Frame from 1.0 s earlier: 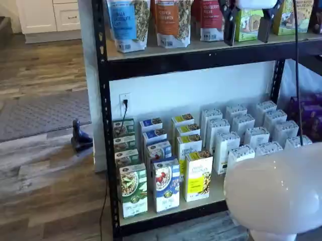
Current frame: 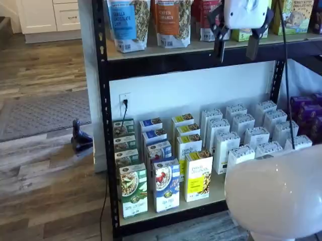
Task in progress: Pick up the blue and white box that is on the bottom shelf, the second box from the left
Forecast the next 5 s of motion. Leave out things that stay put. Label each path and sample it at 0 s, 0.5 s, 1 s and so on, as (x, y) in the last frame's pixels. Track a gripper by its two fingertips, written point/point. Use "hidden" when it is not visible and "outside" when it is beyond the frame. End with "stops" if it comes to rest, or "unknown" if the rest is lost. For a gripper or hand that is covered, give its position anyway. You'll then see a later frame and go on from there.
robot gripper: (219, 62)/(251, 59) (210, 83)/(241, 79) (201, 106)/(231, 102) (192, 127)/(220, 124) (188, 139)/(215, 135) (184, 149)/(209, 145) (178, 155)/(203, 151) (174, 158)/(198, 154) (173, 160)/(194, 157) (171, 162)/(192, 158) (168, 163)/(189, 159)

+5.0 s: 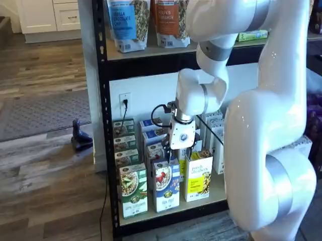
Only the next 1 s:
robot gripper: (168, 163)/(189, 159) (164, 165)/(184, 161) (161, 166)/(181, 161)

